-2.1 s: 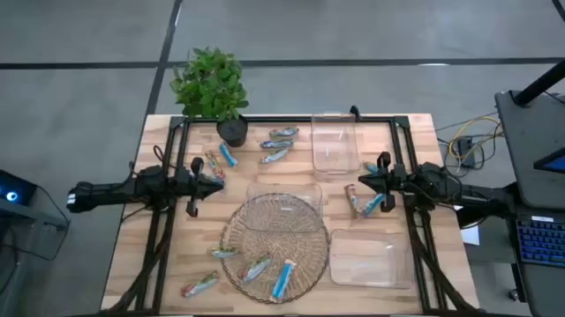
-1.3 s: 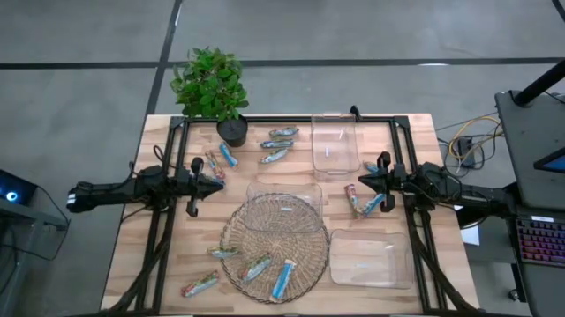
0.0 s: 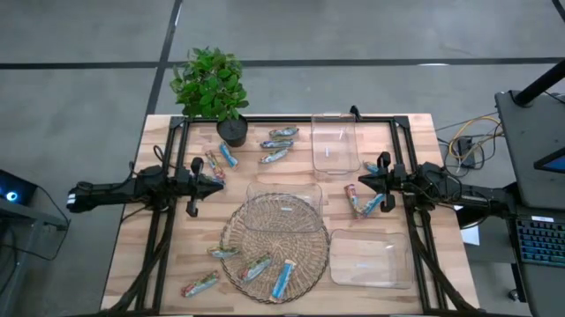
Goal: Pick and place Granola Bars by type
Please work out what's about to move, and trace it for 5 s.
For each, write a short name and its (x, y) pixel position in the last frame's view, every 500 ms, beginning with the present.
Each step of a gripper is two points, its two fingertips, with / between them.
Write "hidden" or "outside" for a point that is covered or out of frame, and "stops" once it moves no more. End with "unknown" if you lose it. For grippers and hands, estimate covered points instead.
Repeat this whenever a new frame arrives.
robot's right gripper: (358, 179)/(358, 178) (357, 178)/(357, 178) (357, 179)/(357, 178) (357, 178)/(357, 178) (357, 177)/(357, 177) (364, 174)/(364, 174) (364, 168)/(363, 158) (367, 153)/(369, 143) (369, 137)/(376, 128) (375, 137)/(385, 131) (380, 147)/(390, 141)

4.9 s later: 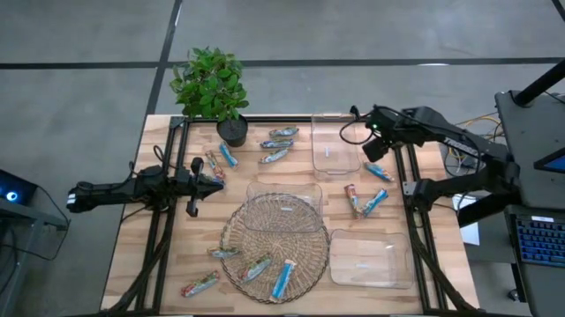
blue granola bar: (379, 172) (379, 172) (379, 172) (379, 172) (379, 172) (379, 171) (377, 167) (375, 151) (373, 136) (359, 133) (341, 141)
robot's right gripper: (379, 146)/(389, 139) (379, 155)/(387, 148) (382, 167)/(390, 160) (380, 172)/(389, 166) (380, 173)/(388, 168) (379, 175)/(386, 171) (383, 168)/(383, 168) (390, 156)/(390, 156) (386, 135)/(386, 135) (369, 130)/(369, 130) (341, 141)/(341, 141)

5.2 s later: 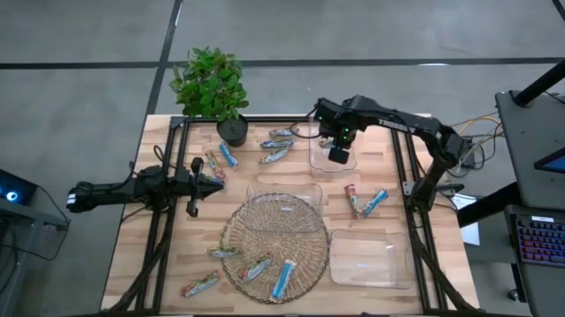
blue granola bar: (335, 145) (334, 158) (333, 166) stops
robot's right gripper: (340, 144)/(340, 144) (337, 156)/(337, 156) (337, 166)/(337, 166) (333, 164)/(333, 161) (335, 160)/(336, 154) (326, 141)/(326, 133) (324, 138)/(323, 124) (305, 138)/(301, 124) (281, 140)/(277, 127) (275, 152)/(271, 139) (276, 161)/(272, 149)

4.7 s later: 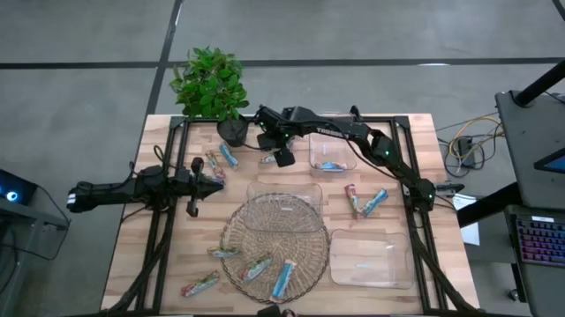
silver-blue granola bar: (275, 156) (275, 156) (275, 156) (275, 156) (275, 156) (275, 156) (276, 156) (279, 155) hidden hidden (290, 154)
robot's right gripper: (274, 155)/(271, 142) (277, 163)/(273, 151) (277, 161)/(274, 150) (278, 159)/(276, 151) (280, 158)/(278, 150) (284, 155)/(282, 147) (282, 149)/(282, 149) (287, 150)/(287, 150) (290, 145)/(290, 145) stops

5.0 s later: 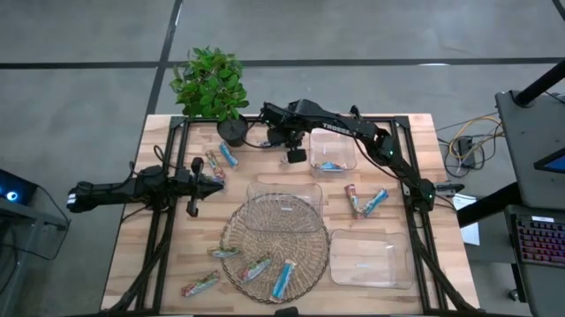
clear plastic container: (332, 144) (332, 144) (332, 144) (332, 144) (332, 144) (332, 144) (340, 153) (345, 159) stops
robot's right gripper: (289, 143)/(289, 143) (293, 148)/(293, 148) (297, 153)/(297, 153) (297, 157)/(297, 157) (295, 158)/(290, 151) (294, 163)/(288, 155) (289, 160)/(283, 152) (291, 157)/(284, 149) (287, 155)/(281, 147) (276, 154)/(270, 146) (281, 154)/(276, 146)

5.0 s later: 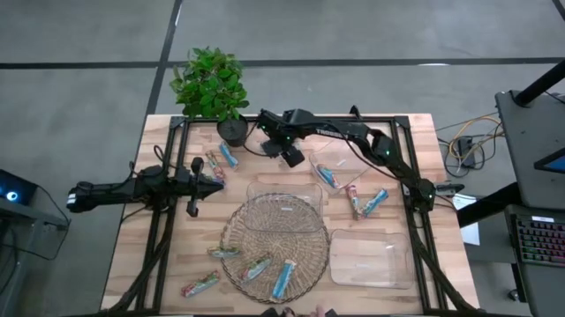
silver-blue granola bar: (290, 155) hidden hidden hidden (288, 152) (294, 147) (306, 144) (323, 148) (335, 159) (338, 170) (338, 174)
robot's right gripper: (281, 154)/(276, 146) (289, 160)/(283, 152) (289, 160)/(285, 154) (287, 156)/(287, 156) (281, 148)/(281, 148) (291, 144)/(291, 144) (305, 140)/(305, 140) (315, 140)/(315, 140) (329, 153)/(329, 153) (331, 164)/(331, 164) (333, 168)/(333, 168)

